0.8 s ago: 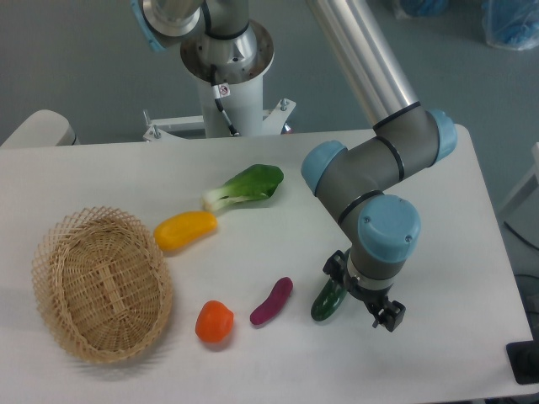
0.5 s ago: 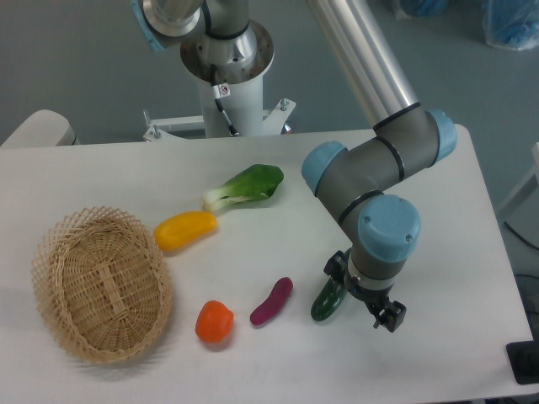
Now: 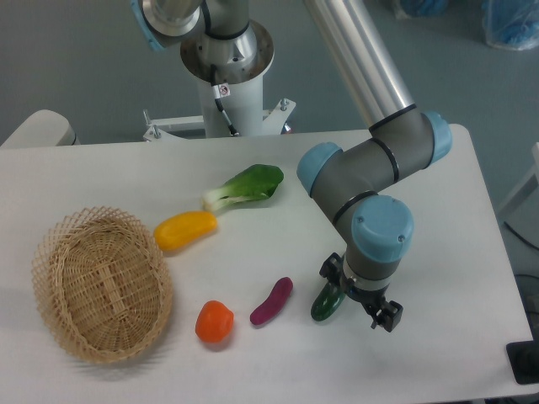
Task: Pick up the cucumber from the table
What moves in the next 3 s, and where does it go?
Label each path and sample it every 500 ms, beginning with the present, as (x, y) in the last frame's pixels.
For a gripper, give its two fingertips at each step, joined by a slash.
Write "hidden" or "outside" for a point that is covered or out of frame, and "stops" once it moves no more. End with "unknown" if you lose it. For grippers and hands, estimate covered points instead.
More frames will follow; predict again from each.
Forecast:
dark green cucumber: (333, 295) (333, 295) (333, 295) (333, 295) (339, 294) (352, 294) (357, 300)
gripper: (374, 323)/(337, 290) (369, 298)/(327, 275) (359, 293)/(319, 270) (351, 295)/(317, 275) (340, 289)/(340, 289) (360, 282)/(360, 282) (359, 307)/(359, 307)

